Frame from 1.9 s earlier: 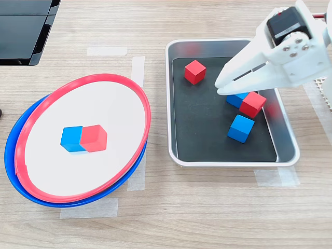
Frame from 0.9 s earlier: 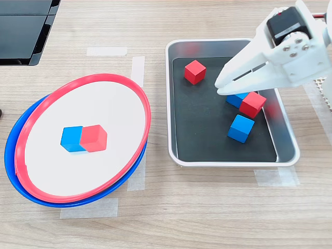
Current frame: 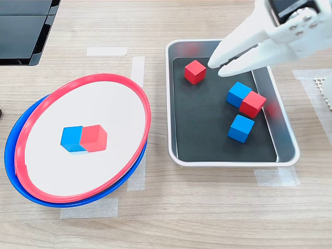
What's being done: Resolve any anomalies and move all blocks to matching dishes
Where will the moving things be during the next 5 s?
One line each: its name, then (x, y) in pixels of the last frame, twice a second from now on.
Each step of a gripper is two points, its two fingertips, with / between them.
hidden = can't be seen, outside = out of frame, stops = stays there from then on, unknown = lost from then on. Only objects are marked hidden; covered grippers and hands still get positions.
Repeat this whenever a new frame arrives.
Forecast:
red-rimmed white bowl: (82, 138) (82, 138) (82, 138) (80, 137) (73, 147) (63, 128) (64, 117) (66, 121) (67, 121) (67, 121) (65, 118)
blue-rimmed white bowl: (76, 146) (76, 146) (76, 146) (75, 147) hidden (64, 130) (69, 140) (73, 146) stops
blue cube: (73, 139) (73, 139) (73, 139) (72, 139) (60, 157) (43, 136) (54, 138) (65, 155) (65, 155) (64, 155) (54, 152)
red cube: (93, 139) (93, 139) (93, 138) (92, 137) (82, 148) (66, 131) (77, 140) (89, 157) (88, 158) (88, 158) (75, 157)
gripper: (212, 70)/(211, 63) (169, 93)/(163, 75) (144, 120)/(138, 103) (134, 128)/(133, 125) (122, 114)/(122, 113) (111, 64)/(111, 64) (125, 31)/(125, 31) (105, 61)/(94, 43) (102, 86)/(91, 76) (103, 88)/(103, 88) (108, 90)/(108, 90)

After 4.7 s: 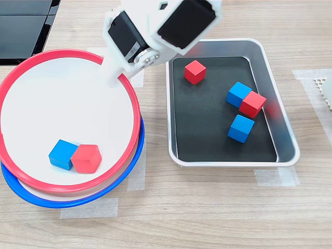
red-rimmed white bowl: (67, 121) (63, 117) (45, 60) (62, 2) (97, 29) (92, 38) (88, 46) (95, 49) (98, 50) stops
blue cube: (63, 155) (47, 150) (15, 84) (50, 12) (92, 44) (86, 55) (81, 62) (87, 64) stops
red cube: (86, 159) (67, 156) (38, 93) (67, 19) (104, 50) (99, 61) (93, 68) (98, 70) stops
gripper: (108, 89)/(108, 89) (110, 90)/(110, 90) (98, 61)/(98, 61) (113, 8)/(113, 8) (136, 34)/(136, 34) (127, 47)/(127, 47) (125, 51)/(125, 51) (134, 57)/(134, 57) (153, 49)/(151, 39) (163, 46)/(156, 29) (111, 58)/(100, 40)

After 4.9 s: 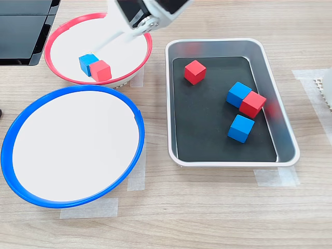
blue cube: (89, 64) (89, 64) (93, 62) (64, 63) (61, 90) (67, 122) (73, 154) (74, 160) (74, 160) (74, 160) (78, 164)
blue cube: (241, 129) (241, 129) (241, 129) (241, 129) (241, 129) (241, 129) (241, 129) (240, 129) (183, 113) (72, 128) (76, 136)
gripper: (113, 53)/(102, 34) (97, 55)/(86, 40) (96, 65)/(94, 62) (49, 48)/(49, 47) (87, 121)/(74, 104) (200, 70)/(183, 59) (246, 109)/(226, 100) (237, 124)/(224, 118) (181, 112)/(181, 111) (74, 125)/(71, 120) (102, 98)/(91, 80)

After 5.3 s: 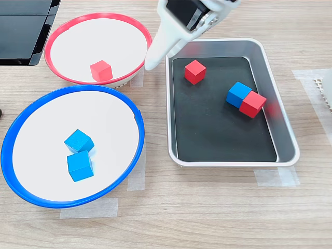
red cube: (195, 72) (195, 72) (195, 72) (139, 48) (100, 54) (87, 63) stops
blue cube: (239, 95) (239, 95) (239, 95) (239, 95) (239, 95) (239, 95) (239, 95) (239, 92) (188, 105) (102, 130) (99, 135)
gripper: (164, 65)/(151, 50) (197, 61)/(184, 51) (195, 72)/(188, 67) (145, 54)/(145, 53) (95, 41)/(95, 34) (132, 39)/(127, 27) (233, 77)/(214, 65) (240, 89)/(224, 81) (180, 92)/(179, 91) (107, 121)/(99, 108) (187, 79)/(172, 66)

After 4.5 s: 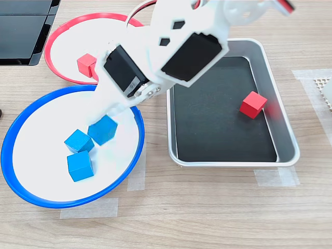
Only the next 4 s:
blue cube: (80, 166) (78, 166) (75, 166) stops
blue cube: (79, 142) (76, 141) (73, 141) (70, 140) stops
blue cube: (102, 130) (99, 135) (96, 141) (93, 146) stops
red cube: (253, 105) (254, 104) (255, 104) (245, 100) (191, 84) (137, 67) (94, 54) stops
gripper: (107, 121)/(99, 108) (187, 79)/(172, 66) (253, 87)/(236, 80) (248, 101)/(241, 98) (156, 67)/(156, 66) (103, 37)/(102, 33) (92, 23)/(91, 19) (181, 44)/(181, 44) (212, 75)/(212, 75)

